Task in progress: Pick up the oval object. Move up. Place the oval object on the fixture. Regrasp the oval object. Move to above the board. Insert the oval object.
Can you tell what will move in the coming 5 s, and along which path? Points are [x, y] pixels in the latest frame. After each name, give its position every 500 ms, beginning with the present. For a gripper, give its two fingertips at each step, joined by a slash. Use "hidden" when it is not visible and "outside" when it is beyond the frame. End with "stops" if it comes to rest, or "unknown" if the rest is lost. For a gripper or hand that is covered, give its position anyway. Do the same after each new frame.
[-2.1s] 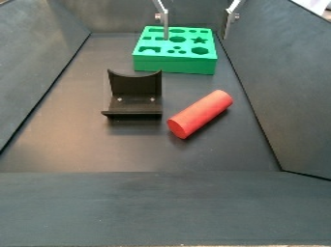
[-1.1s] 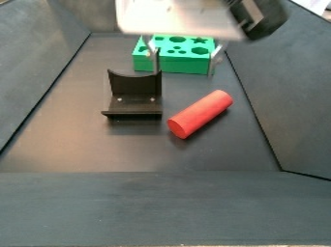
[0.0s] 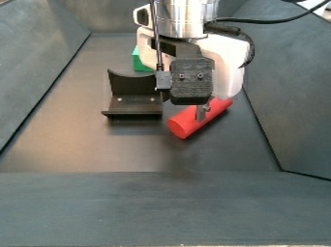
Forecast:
red oval peg: [200, 114] [200, 114] [200, 114] [200, 114] [200, 113] [200, 110] [200, 93] [200, 77] [197, 52] [190, 25] [163, 7]
gripper: [167, 101]/[197, 118] [168, 110]/[197, 128] [169, 118]/[198, 136] [174, 121]/[192, 133] [176, 121]/[189, 129] [176, 121]/[189, 129] [176, 108]/[190, 116] [175, 88]/[191, 96] [177, 61]/[195, 68] [170, 35]/[188, 41] [147, 17]/[166, 20]

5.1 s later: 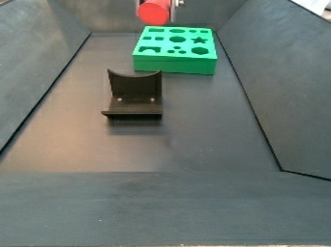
red oval peg: [157, 4] [155, 2] [144, 14] [134, 9] [134, 28] hidden hidden [134, 77] stops
gripper: [146, 16]/[165, 20] [143, 18]/[163, 21] [132, 32]/[154, 34] [122, 32]/[144, 32] [124, 51]/[144, 50] [127, 80]/[144, 80] [125, 100]/[142, 99] [114, 97]/[151, 97] [108, 73]/[149, 73] [116, 61]/[159, 59] [141, 61]/[184, 59]

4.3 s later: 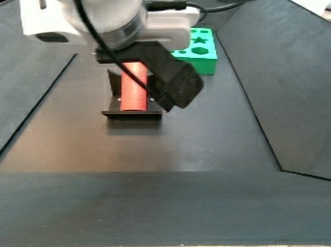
gripper: [106, 59]/[149, 57] [133, 61]/[175, 59] [155, 61]/[197, 59] [168, 54]/[204, 59] [172, 49]/[202, 56] [175, 50]/[197, 58] [178, 52]/[191, 57] [182, 54]/[186, 56] [172, 54]/[173, 55] [160, 55]/[159, 55] [151, 55]/[147, 55]

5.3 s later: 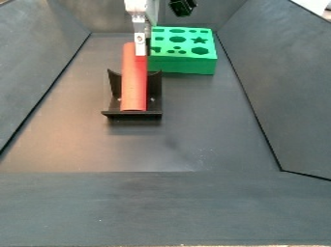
red oval peg: [134, 77] [134, 77] [134, 77] [134, 77] [134, 77] [134, 77] [134, 77] [134, 77] [134, 70] [133, 54] [133, 38]
gripper: [146, 55]/[142, 55] [140, 55]/[135, 55] [137, 55]/[131, 55] [137, 55]/[131, 55] [137, 55]/[131, 55] [137, 55]/[131, 55] [137, 55]/[131, 55] [137, 55]/[131, 55] [137, 55]/[131, 55] [133, 52]/[130, 52] [133, 25]/[130, 22]

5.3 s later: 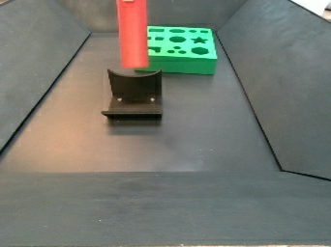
red oval peg: [133, 28] [131, 11] [130, 0] hidden hidden hidden hidden hidden hidden hidden [186, 0]
gripper: [133, 6]/[129, 2] outside outside outside outside outside outside outside outside outside outside

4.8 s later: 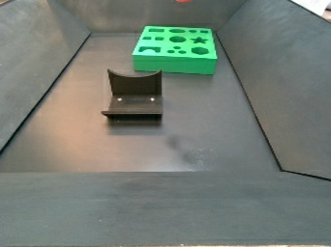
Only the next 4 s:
red oval peg: [184, 0] [188, 0] [188, 0] [184, 0] [180, 1] [177, 2] [176, 5] [177, 9] [177, 12]

